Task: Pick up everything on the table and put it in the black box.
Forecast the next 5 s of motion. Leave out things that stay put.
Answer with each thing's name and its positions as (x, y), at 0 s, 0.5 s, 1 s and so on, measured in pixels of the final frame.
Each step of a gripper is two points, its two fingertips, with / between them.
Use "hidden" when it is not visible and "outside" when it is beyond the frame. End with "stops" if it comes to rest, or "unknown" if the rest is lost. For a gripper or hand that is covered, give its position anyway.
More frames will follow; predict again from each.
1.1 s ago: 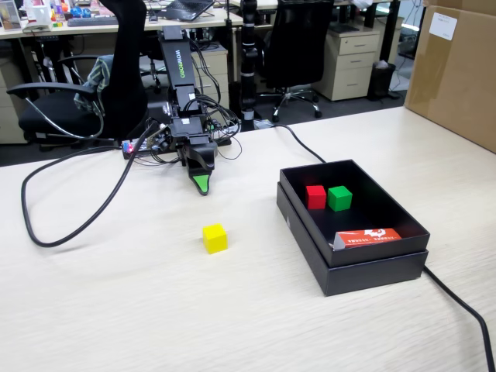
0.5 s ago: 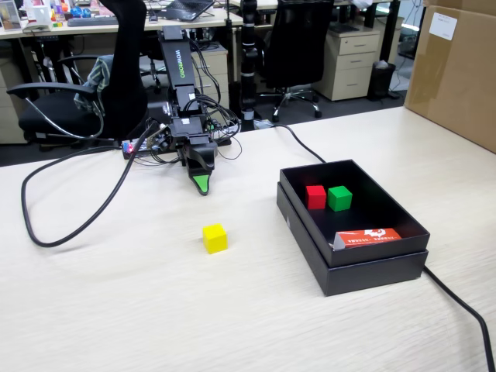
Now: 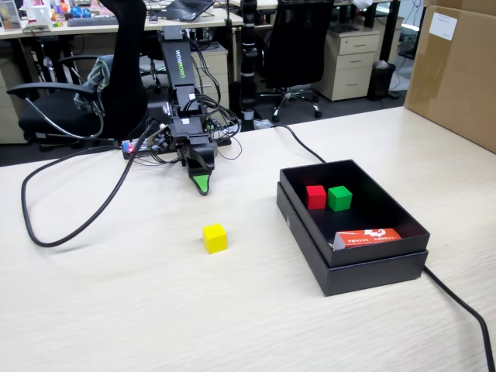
yellow cube: (215, 239) (215, 239) (215, 239) (215, 239) (215, 239) (213, 235) (278, 172) (319, 194) (328, 213) stops
robot gripper: (205, 194)/(209, 173) (205, 194)/(209, 173) (197, 187)/(200, 184) (203, 192)/(206, 196) (214, 239)/(220, 250) (212, 236)/(215, 248) (274, 177)/(288, 182) (313, 197)/(331, 204) (318, 192)/(350, 188) (270, 144)/(297, 123) (213, 173)/(217, 158)

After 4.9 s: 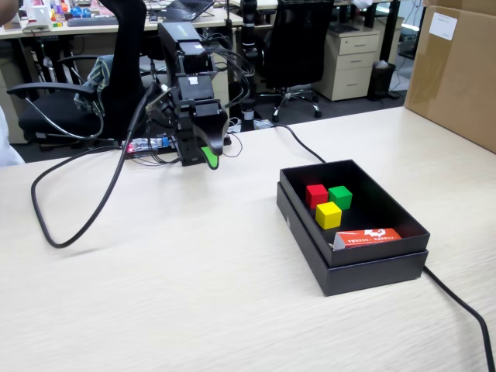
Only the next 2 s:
robot gripper: (215, 167)/(219, 154) (205, 193)/(212, 174) (205, 193)/(212, 172) stops

